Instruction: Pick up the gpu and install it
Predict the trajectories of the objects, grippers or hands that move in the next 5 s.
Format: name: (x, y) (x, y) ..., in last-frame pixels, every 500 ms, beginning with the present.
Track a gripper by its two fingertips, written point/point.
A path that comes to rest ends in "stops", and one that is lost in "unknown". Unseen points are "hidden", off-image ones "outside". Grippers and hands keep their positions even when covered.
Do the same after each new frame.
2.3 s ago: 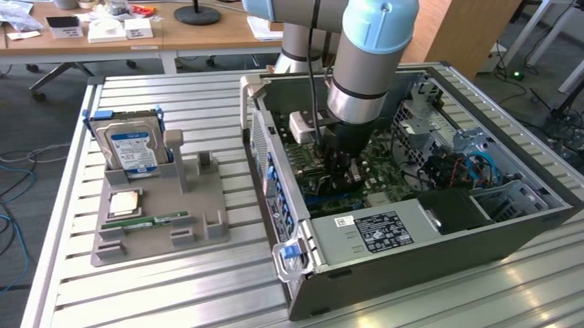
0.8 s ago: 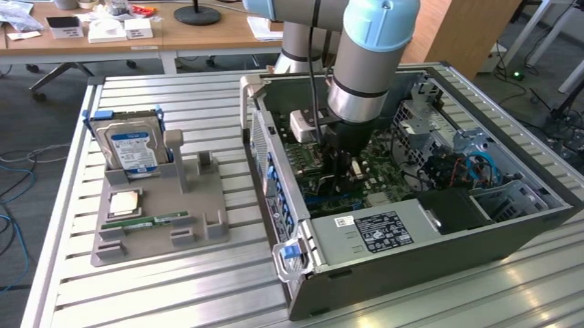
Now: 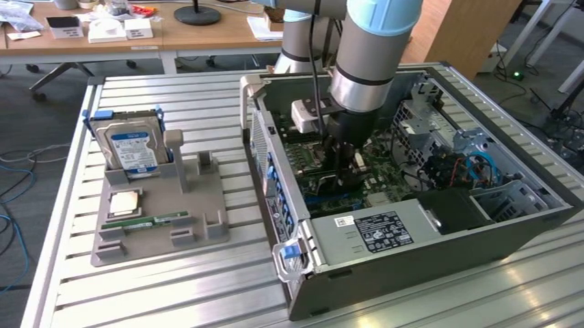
gripper: (328, 169)/(337, 187) (330, 164)/(339, 182) (331, 160)/(341, 178) (332, 155)/(342, 173) (333, 151)/(344, 169) (335, 146)/(345, 164) (336, 142)/(347, 160) stops

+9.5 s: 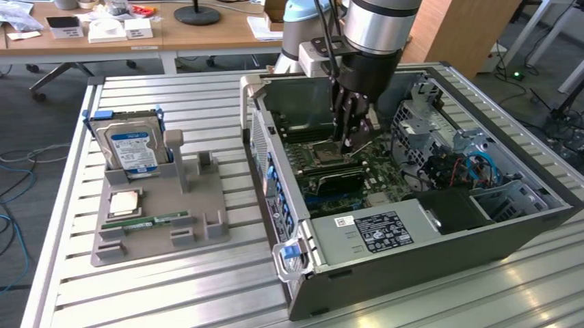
gripper: (337, 139)/(345, 154) (339, 144)/(342, 149) (340, 146)/(341, 147) (340, 147)/(340, 147) (339, 151)/(339, 151) (338, 154)/(338, 155) (337, 158)/(337, 158) (336, 162)/(336, 162) stops

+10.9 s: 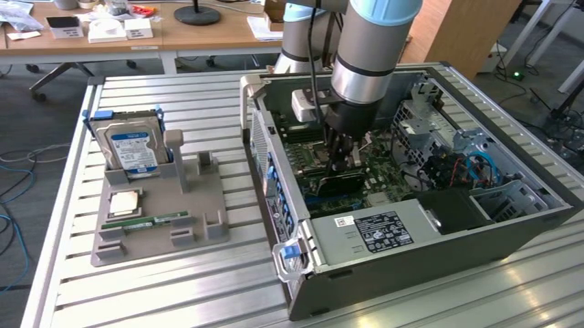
gripper: (331, 173)/(332, 173) (331, 173)/(331, 173) (331, 173)/(331, 174) (331, 173)/(331, 174) (331, 174)/(331, 174) (331, 174)/(331, 174) (331, 171)/(331, 171) (332, 168)/(332, 169) (333, 164)/(333, 165) (335, 159)/(335, 159) (336, 156)/(336, 157)

